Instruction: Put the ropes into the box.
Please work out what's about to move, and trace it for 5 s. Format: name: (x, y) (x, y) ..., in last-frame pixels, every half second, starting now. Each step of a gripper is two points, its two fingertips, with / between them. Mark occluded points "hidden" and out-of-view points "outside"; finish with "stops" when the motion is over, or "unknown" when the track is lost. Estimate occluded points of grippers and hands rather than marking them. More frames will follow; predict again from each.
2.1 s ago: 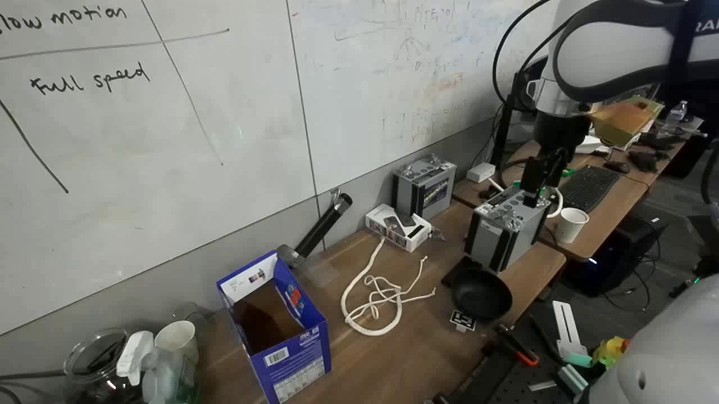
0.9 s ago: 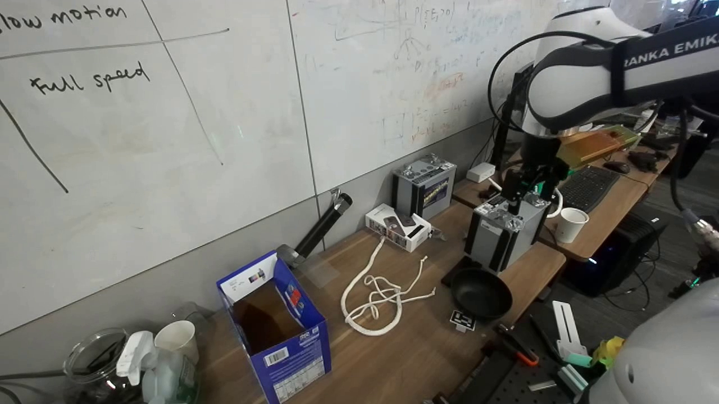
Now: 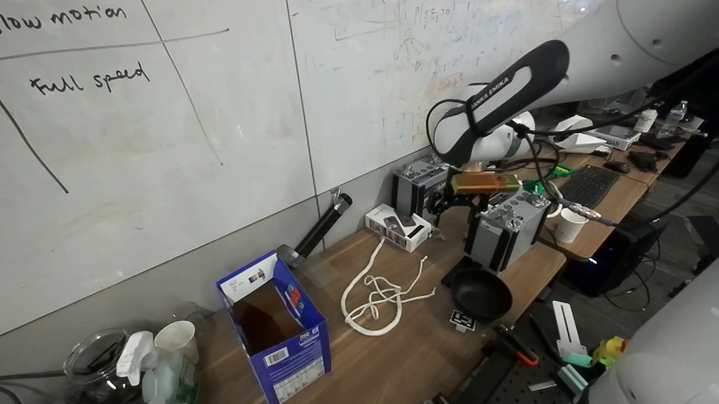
gripper: (470, 223)/(439, 225) (436, 238)/(406, 238) (411, 255)/(381, 253) (399, 280)/(369, 276) (386, 291)/(359, 284) (387, 299)/(360, 291) (388, 303)/(361, 296) (387, 307)/(361, 299) (387, 308)/(361, 300) (384, 308)/(362, 302) (372, 305)/(365, 303)

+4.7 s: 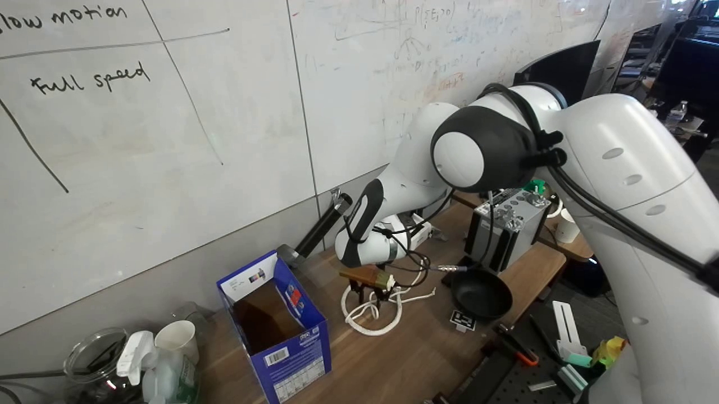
thick white rope: (370, 297) (373, 295) (381, 288) (383, 260) (367, 236) (347, 241) (329, 233) (311, 223) (290, 220) (275, 253) (267, 276)
thin white rope: (388, 295) (389, 293) (391, 284) (383, 247) (363, 211) (342, 191) (317, 167) (292, 149) (266, 155) (227, 197) (206, 236)
gripper: (380, 307)/(363, 302) (370, 304)/(368, 303) (377, 284)/(375, 284) (376, 231)/(374, 230) (363, 183)/(360, 183) (342, 157)/(339, 157) (311, 127)/(307, 127) (286, 94)/(283, 94) (255, 101)/(252, 101) (215, 147)/(212, 147) (194, 182)/(191, 182)

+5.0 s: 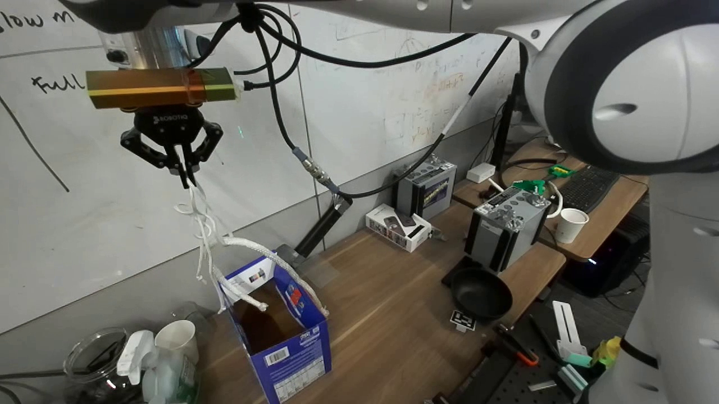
thick white rope: (267, 276) (274, 284) (281, 291) (288, 299) (290, 302) (306, 322) (301, 324) stops
thin white rope: (206, 236) (220, 243) (235, 250) (249, 257) (255, 264) (269, 324) (269, 339) stops
gripper: (194, 182)/(191, 182) (213, 196)/(210, 196) (237, 209)/(234, 210) (246, 219)/(243, 219) (249, 223)/(246, 224) (255, 224)/(239, 228) (270, 220)/(226, 231) (312, 229)/(267, 241) (360, 244)/(318, 250) (371, 269)/(332, 263) (371, 302)/(336, 288)

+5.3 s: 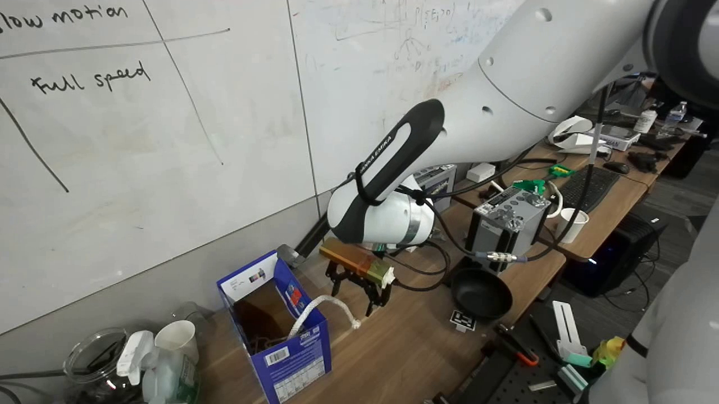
gripper: (368, 313)/(336, 295) (368, 317)/(339, 297) (364, 321)/(336, 300) (370, 313)/(342, 292) (370, 305)/(343, 284) (361, 303)/(335, 282) (354, 307)/(328, 288) (347, 315)/(320, 296) (343, 320)/(316, 301) (337, 320)/(318, 307) (332, 316)/(329, 314)

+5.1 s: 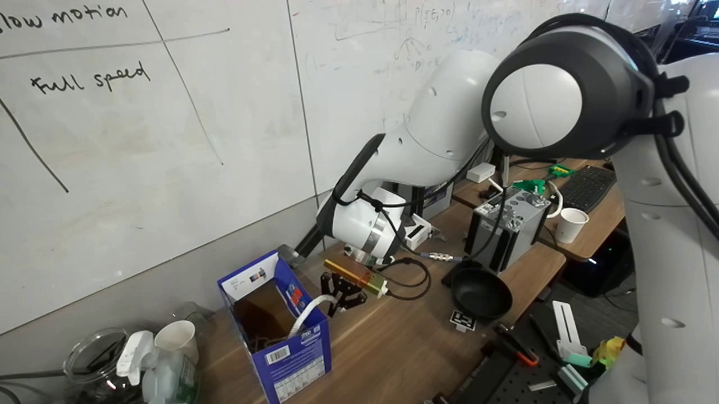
thick white rope: (300, 325) (301, 319) (302, 312) (295, 308) (282, 312) (277, 315) stops
gripper: (333, 315)/(331, 314) (335, 302)/(334, 302) (328, 272)/(326, 272) (308, 261)/(306, 261) (283, 269)/(281, 269) (264, 287)/(262, 288) (269, 292)/(267, 292) (283, 288)/(262, 297) (326, 270)/(293, 291) (377, 252)/(350, 278) (435, 242)/(412, 275)

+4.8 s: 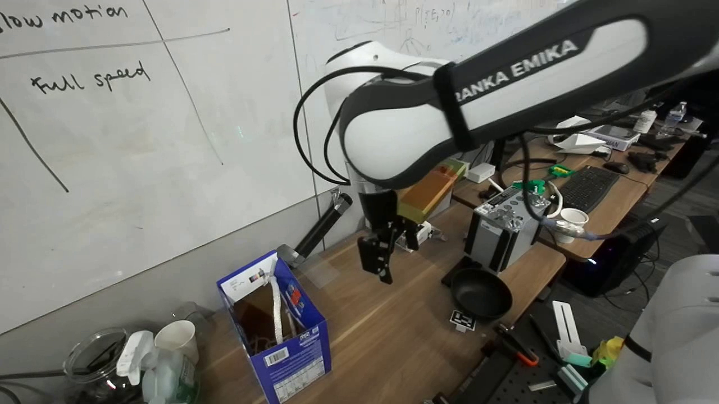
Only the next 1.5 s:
gripper: (413, 247)/(388, 278) (458, 229)/(433, 258) (481, 214)/(459, 240) unknown

